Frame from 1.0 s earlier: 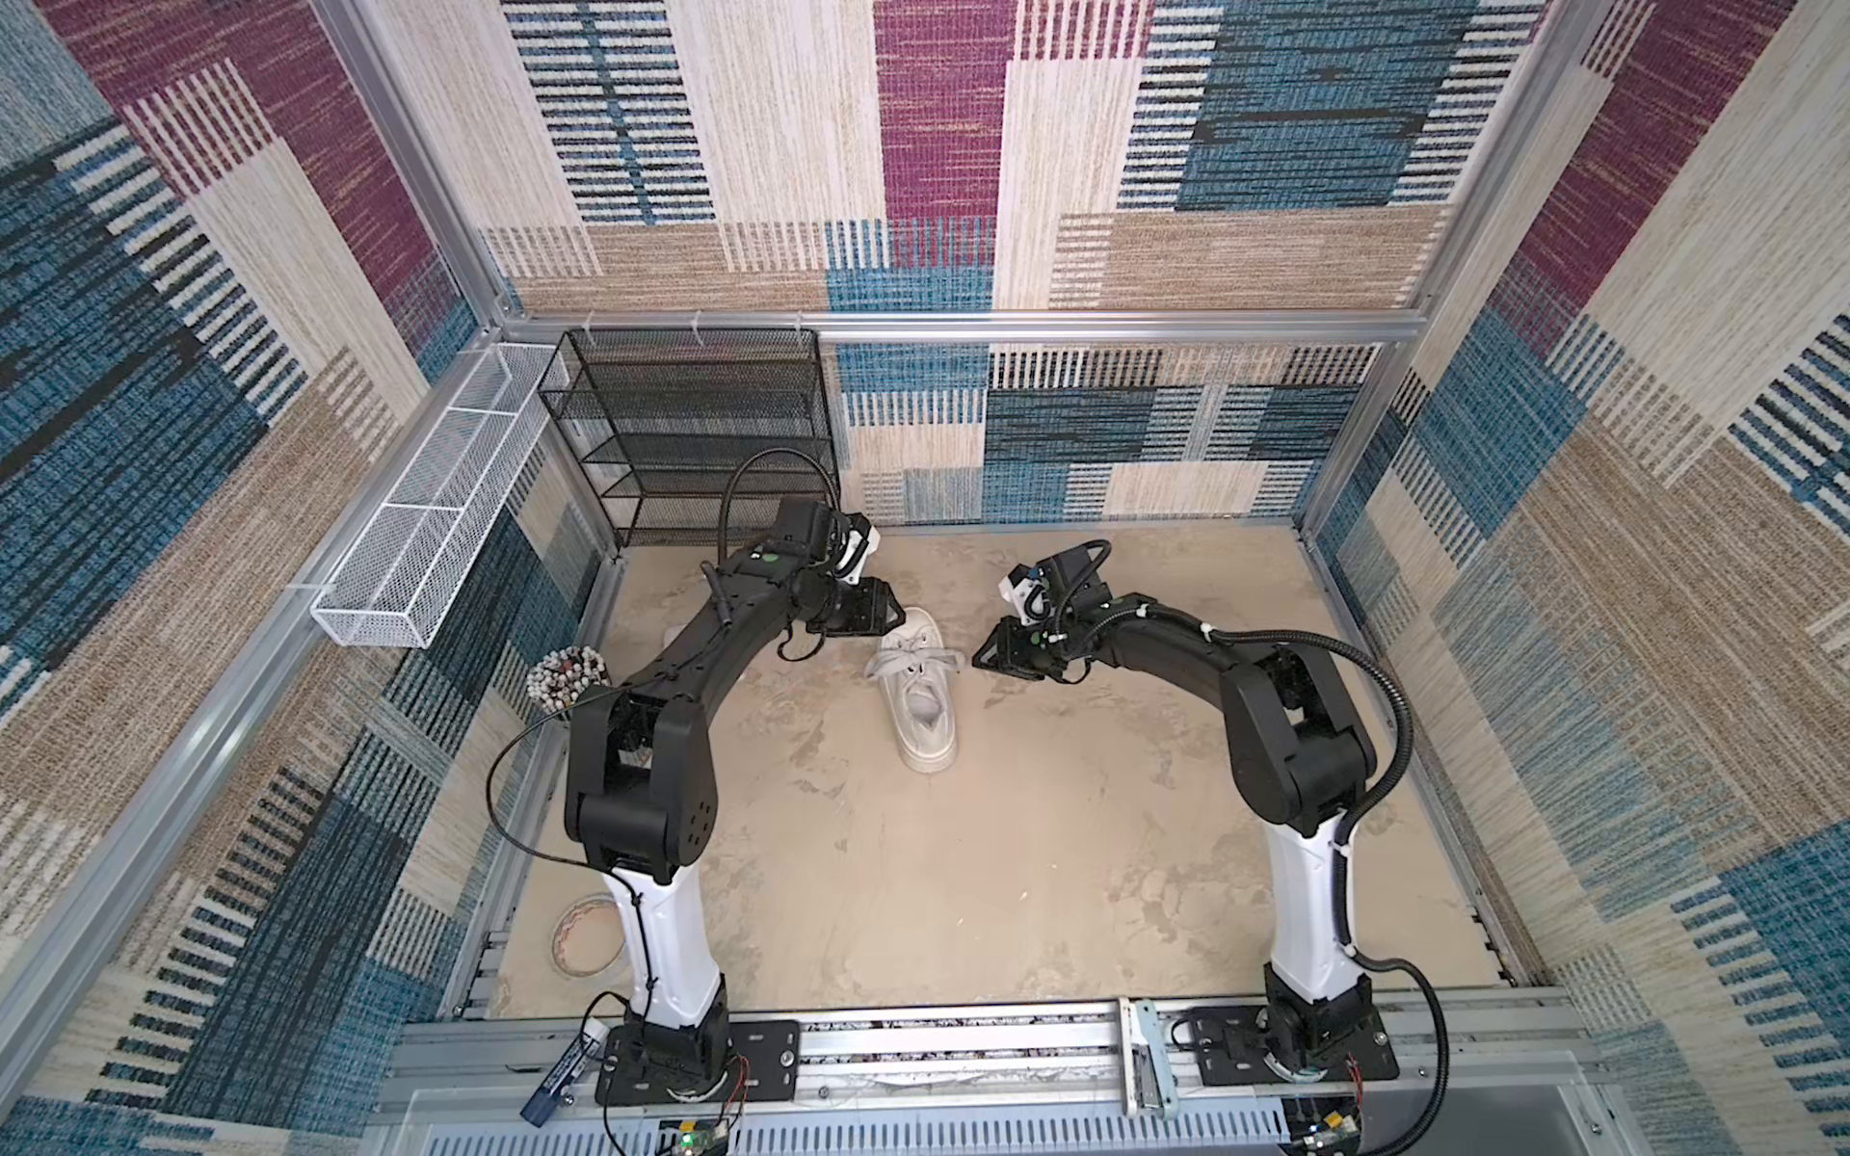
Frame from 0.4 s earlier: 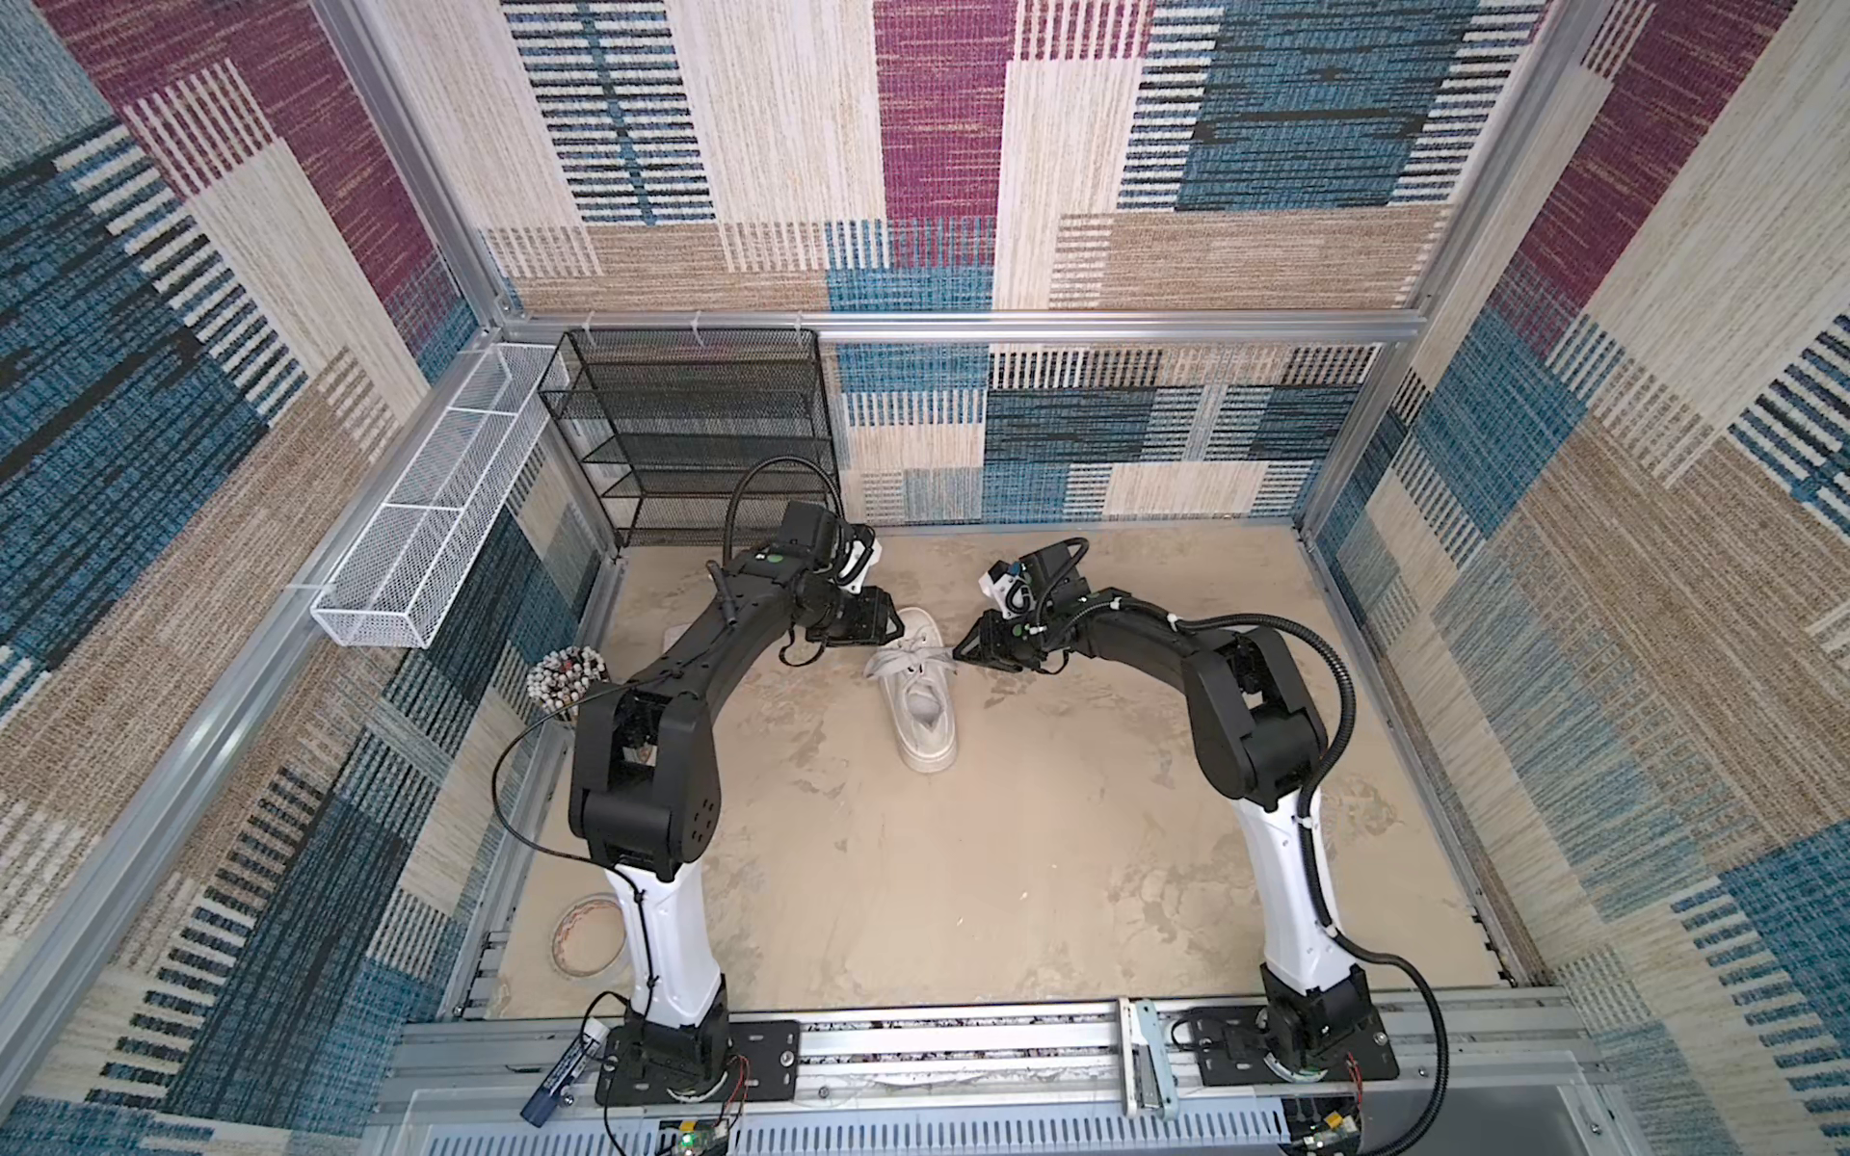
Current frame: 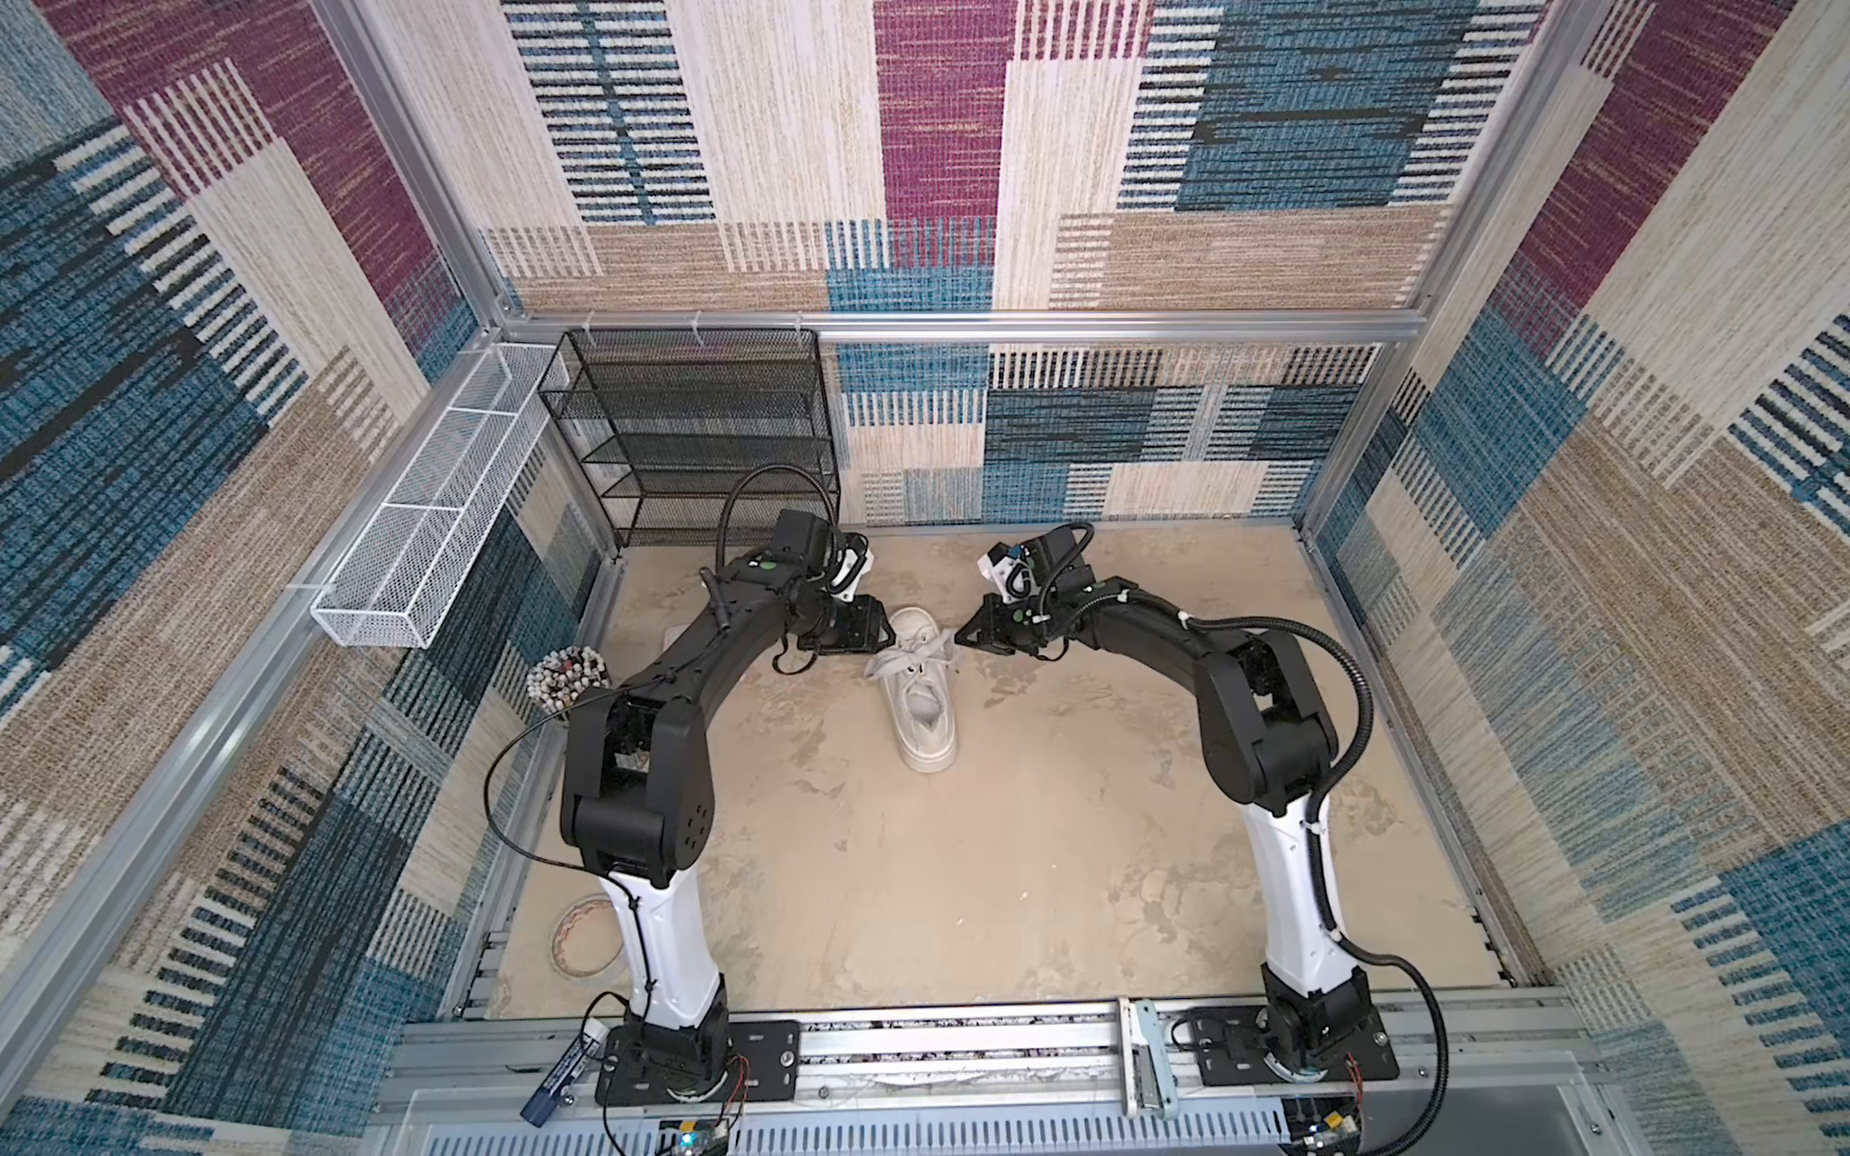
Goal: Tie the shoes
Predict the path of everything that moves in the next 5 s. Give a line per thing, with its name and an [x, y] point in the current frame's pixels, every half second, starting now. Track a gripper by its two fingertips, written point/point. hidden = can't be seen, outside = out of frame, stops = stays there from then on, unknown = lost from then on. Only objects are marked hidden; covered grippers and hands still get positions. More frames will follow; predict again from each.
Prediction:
robot's left gripper: [865, 641]/[893, 640] [861, 645]/[889, 644] [859, 655]/[888, 654] [858, 655]/[886, 653] [857, 655]/[885, 653] [857, 656]/[885, 654] [857, 658]/[885, 656] [860, 645]/[889, 641] [879, 632]/[907, 629] [920, 647]/[946, 644] [893, 645]/[925, 639]
robot's right gripper: [956, 639]/[957, 639] [949, 612]/[949, 612] [943, 629]/[943, 629] [958, 649]/[958, 649] [966, 683]/[966, 683] [964, 662]/[964, 662] [966, 703]/[967, 703] [961, 699]/[975, 701] [967, 663]/[982, 666] [988, 650]/[1002, 654] [1006, 632]/[1028, 638]

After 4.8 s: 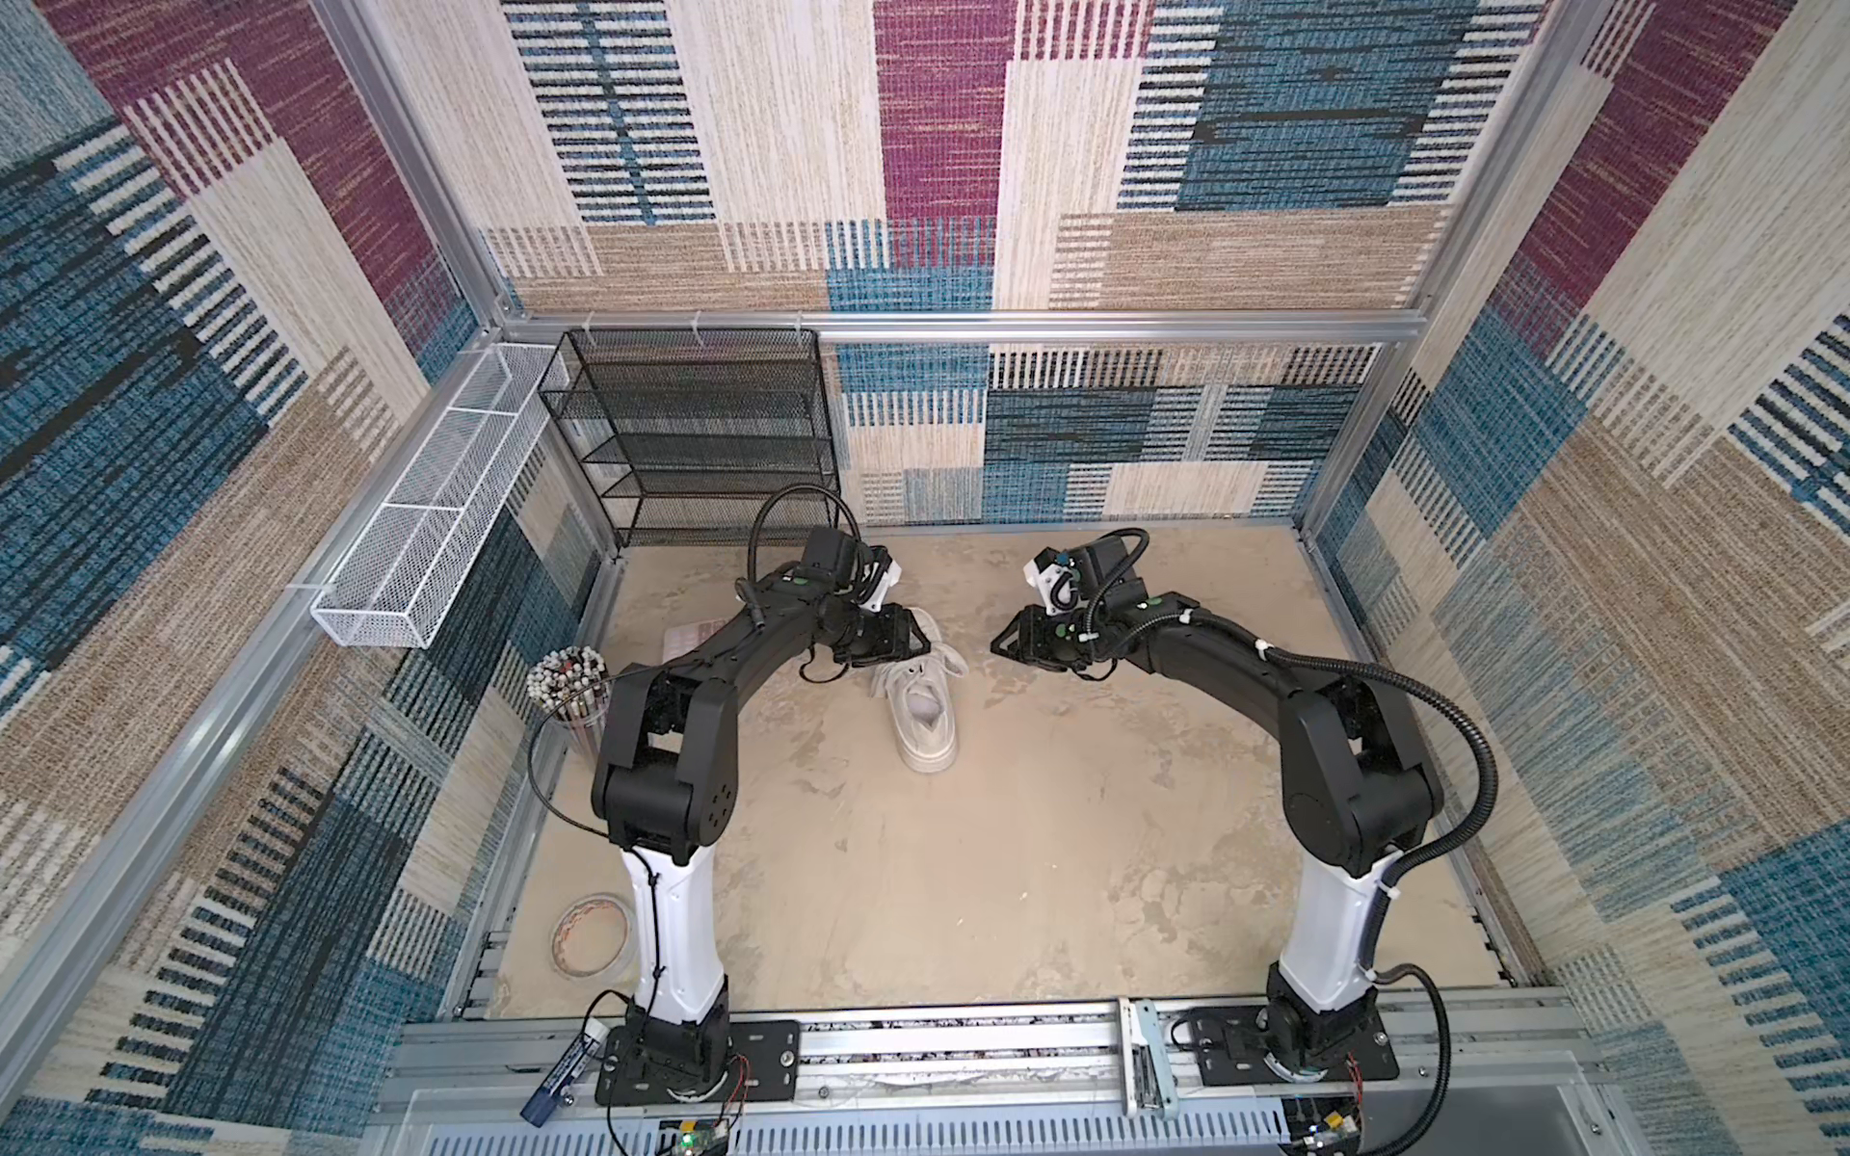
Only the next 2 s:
robot's left gripper: [902, 653]/[929, 649] [825, 586]/[883, 581] [719, 670]/[790, 671] [693, 668]/[768, 668] [708, 689]/[777, 691]
robot's right gripper: [992, 648]/[1007, 652] [1065, 603]/[1118, 617] [1181, 655]/[1255, 661] [1199, 682]/[1276, 689] [1203, 666]/[1278, 672]

